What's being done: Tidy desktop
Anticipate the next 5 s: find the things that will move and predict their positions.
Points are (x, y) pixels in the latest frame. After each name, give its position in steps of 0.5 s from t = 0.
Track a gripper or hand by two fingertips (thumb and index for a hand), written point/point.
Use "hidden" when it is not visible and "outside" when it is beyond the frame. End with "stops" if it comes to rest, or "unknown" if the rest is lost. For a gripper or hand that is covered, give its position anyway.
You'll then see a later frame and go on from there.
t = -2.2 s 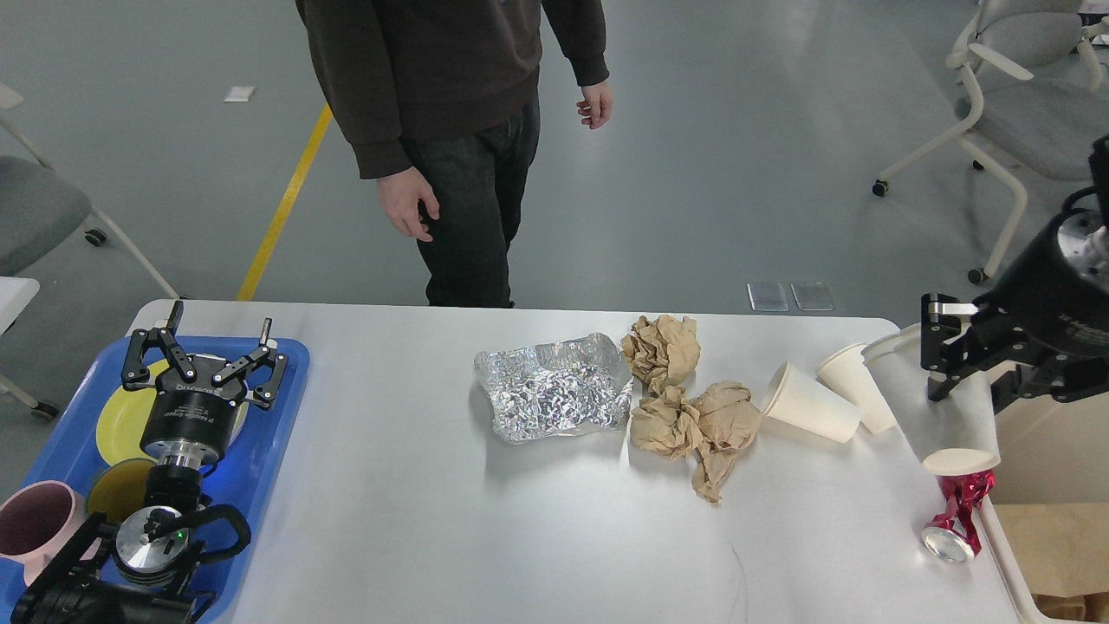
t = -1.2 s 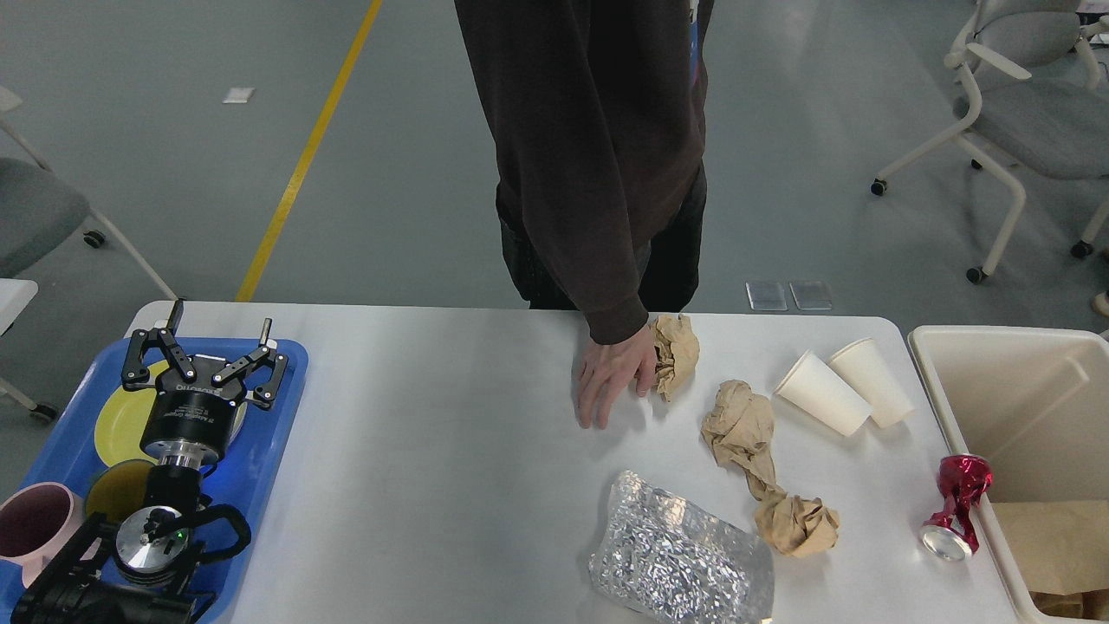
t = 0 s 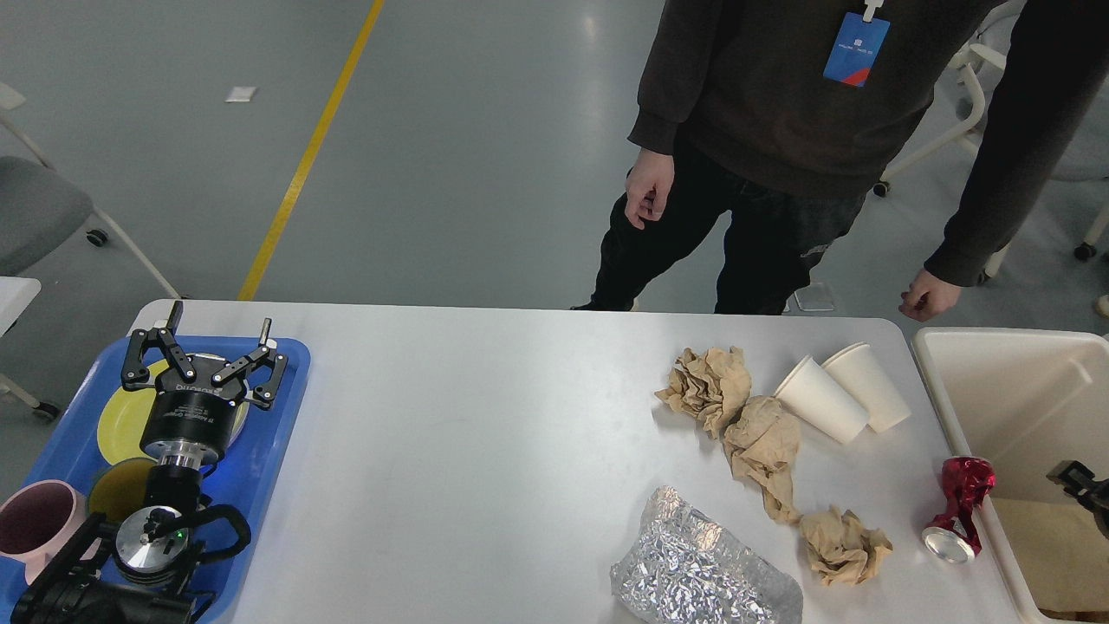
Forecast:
crumpled foil tray: (704, 569) (704, 569) (704, 569) (704, 569) (704, 569) (704, 569) (704, 569) (707, 577) (713, 588) (760, 561) (887, 485)
hand (person in dark trousers) on the left: (657, 217)/(641, 227) (635, 135)/(626, 146) (660, 175)/(641, 187) (542, 196)/(530, 203) (453, 218)/(443, 227) (280, 135)/(274, 151) (248, 109)/(243, 125) outside outside (126, 251)/(117, 269) (27, 203)/(16, 218)
hand (person in dark trousers) on the right: (903, 309)/(917, 319) (721, 248)/(728, 260) outside outside outside (511, 156)/(523, 163) (373, 154)/(379, 162) (214, 190)/(200, 204) (45, 179)/(35, 192) outside outside
robot's right gripper: (1083, 492)/outside (1021, 374)/outside (876, 360)/(991, 366) (813, 393)/(925, 394) (686, 553)/(766, 539) outside outside outside outside (697, 606)/(697, 606) (821, 487)/(821, 487)

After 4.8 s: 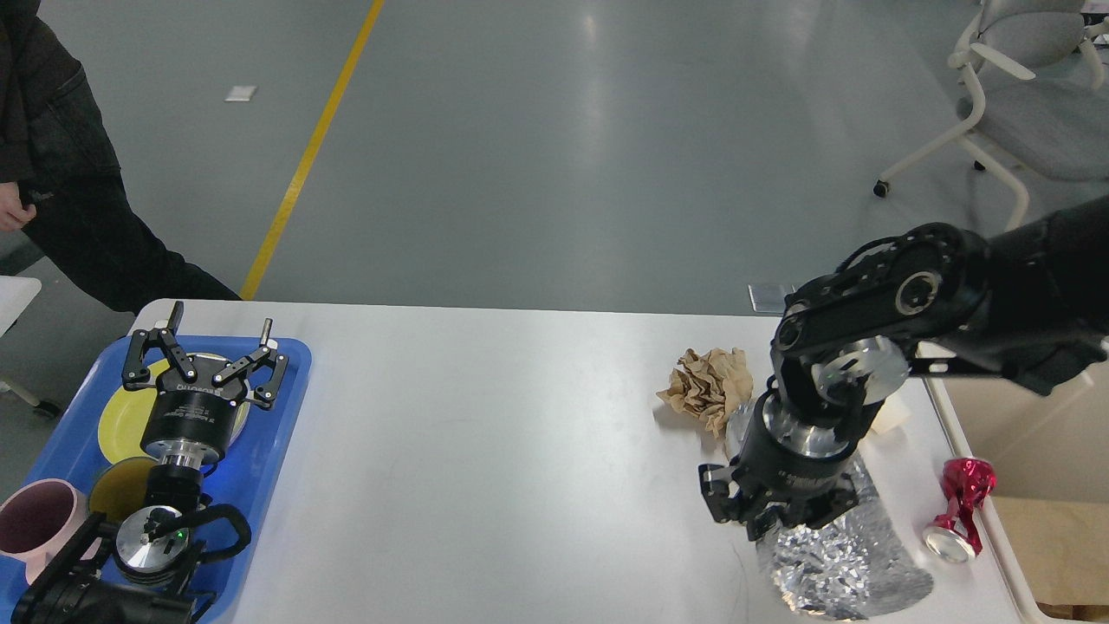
crumpled foil tray: (828, 520) (984, 428) hidden (1104, 491) (1103, 487) (1045, 498) (1009, 495) (1002, 475) stops
hand (person in dark trousers) on the left: (35, 210)/(23, 225) (15, 191)/(6, 207) (8, 193)/(0, 205) (96, 198)/(87, 212) (187, 167)/(181, 183) (204, 151)/(200, 168) (207, 152)/(203, 169) (211, 158)/(208, 175) (213, 159)/(210, 177) (206, 163)/(203, 180) (201, 165)/(198, 182)
robot's right gripper: (746, 546)/(746, 546) (901, 400)/(901, 400) outside outside (1055, 486)/(1093, 508) (1041, 477)/outside (1044, 423)/outside (909, 380)/(1007, 388) (844, 379)/(957, 383) (893, 395)/(1002, 409) (978, 452)/(1068, 485)

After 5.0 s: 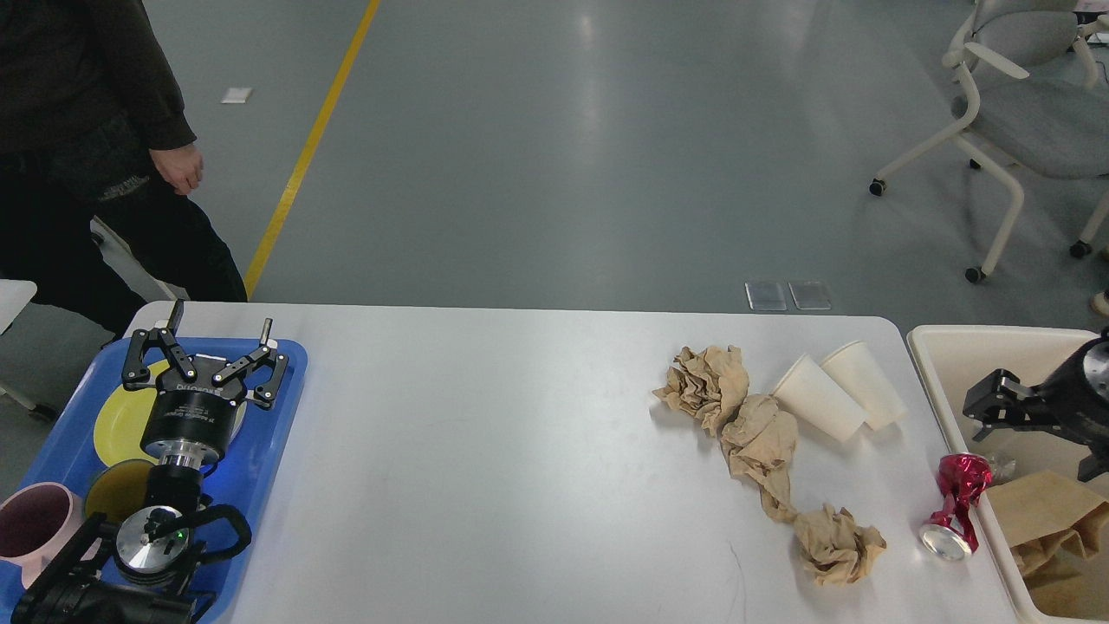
crushed red can: (958, 510) (958, 510) (958, 510) (957, 510) (946, 505) (950, 490) (968, 457) (1025, 454) (1083, 450) (1107, 474) (1105, 487)
hand (person in dark trousers) on the left: (201, 165)/(198, 182) (208, 163)/(205, 180) (211, 165)/(208, 182) (205, 174)/(200, 190) (129, 202)/(121, 216) (75, 192)/(66, 206) outside outside outside outside outside
robot's right gripper: (977, 455)/(1066, 487) (920, 489)/(997, 509) (927, 495)/(991, 512) (942, 513)/(977, 523) (938, 513)/(938, 513) (951, 495)/(951, 495) (950, 446)/(950, 446) (939, 418)/(939, 418) outside outside (1065, 498)/outside

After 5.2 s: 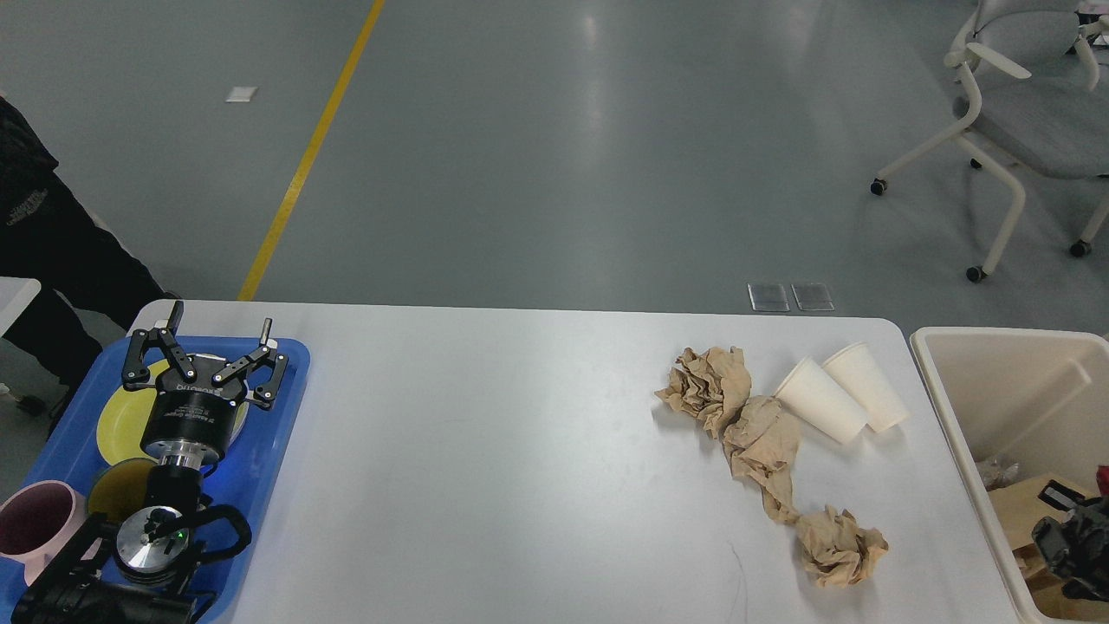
brown paper ball: (842, 546) (842, 546) (842, 546) (842, 546) (842, 546) (842, 546) (842, 546) (837, 545) (828, 550) (817, 560) (808, 562)
hand (person in dark trousers) on the left: outside outside outside outside outside outside (23, 170)/(23, 187) (100, 173)/(93, 185) (205, 195)/(199, 208) (202, 234)/(200, 250) (188, 237)/(180, 252)
hand (person in dark trousers) on the right: outside outside outside outside outside outside (312, 50)/(326, 55) outside outside (304, 100)/(319, 113) (349, 155)/(363, 171)
robot's right gripper: (1069, 498)/outside (1061, 482)/outside (986, 384)/(1073, 413) (826, 306)/(922, 307) (890, 382)/(1000, 387) (913, 361)/(1019, 379) (874, 484)/(961, 514) (817, 523)/(887, 559) (794, 525)/(859, 563) (808, 556)/(814, 560) (814, 564)/(814, 564)

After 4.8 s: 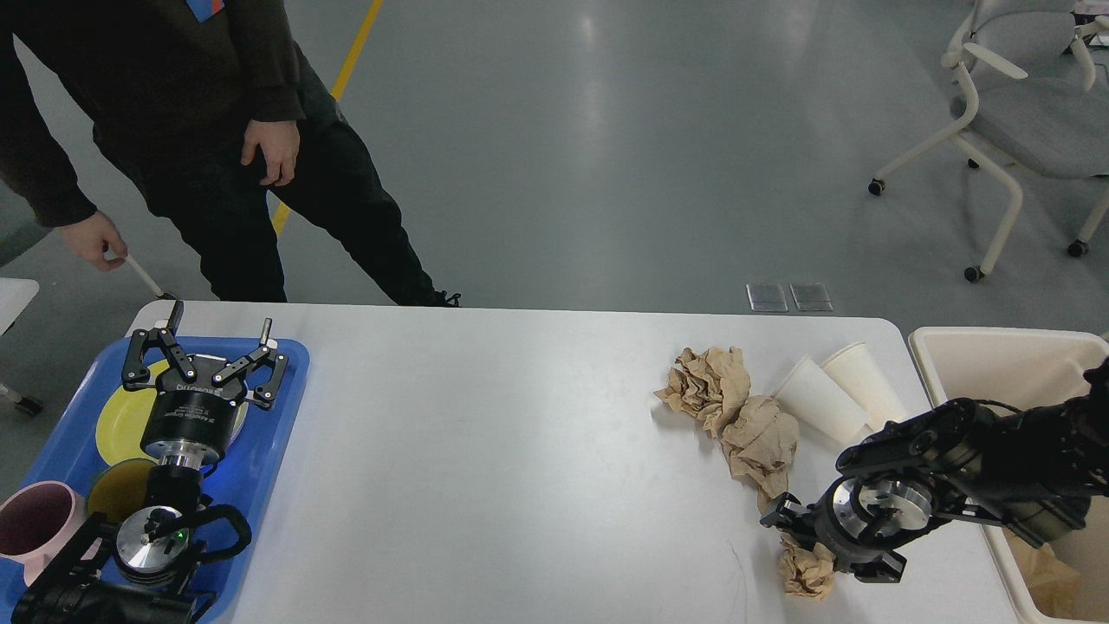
brown paper ball: (807, 565) (826, 544) (893, 488) (991, 409) hidden (1097, 516) (1066, 551) (1050, 558) (1033, 556) stops
hand (person in dark trousers) on the left: (125, 253)/(114, 267) (322, 216)/(313, 229) (536, 198)/(524, 208) (682, 201)/(670, 213) (604, 207)/(596, 222) (512, 95)/(508, 106) (458, 77)/(451, 90) (374, 74)/(362, 88) outside outside outside
hand (person in dark trousers) on the right: (244, 161)/(265, 184) (426, 151)/(437, 161) outside outside (710, 127)/(719, 133) (719, 123)/(727, 130) (627, 130)/(635, 139) (490, 130)/(497, 140) (397, 163)/(396, 175) (295, 206)/(283, 216) (249, 199)/(237, 211)
robot's right gripper: (811, 564)/(811, 564) (832, 551)/(832, 551) (915, 478)/(915, 478) (1001, 407)/(1001, 407) outside outside (1075, 512)/outside (1084, 487)/outside (1019, 407)/(1107, 437) (846, 331)/(943, 331) (844, 360)/(960, 362)

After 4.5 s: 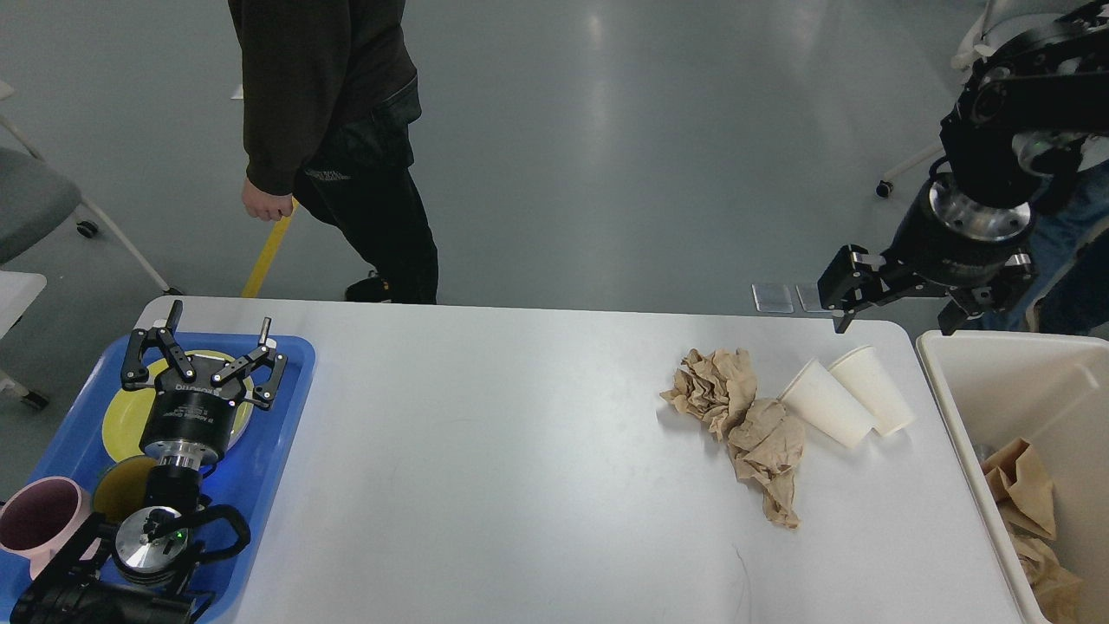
long crumpled brown paper: (762, 452) (762, 452) (762, 452) (762, 452) (763, 453) (776, 466) (782, 483) (854, 450) (926, 416) (967, 400) hidden
hand (person in dark trousers) on the right: (289, 208)/(277, 218) (247, 199)/(235, 211) (205, 189)/(193, 203) (166, 185)/(154, 201) outside outside outside outside outside outside outside
hand (person in blue jeans): outside outside outside (888, 100)/(895, 112) (827, 73)/(834, 85) (727, 14)/(733, 23) (814, 3)/(827, 7) outside outside outside outside
robot's right gripper: (842, 330)/(940, 330) (843, 359)/(959, 362) (818, 341)/(917, 352) (756, 391)/(830, 405) (740, 418)/(806, 437) (749, 426)/(797, 446) (767, 474)/(767, 474) (819, 457)/(819, 457) (898, 393)/(898, 393) (1031, 373)/(1031, 373) outside

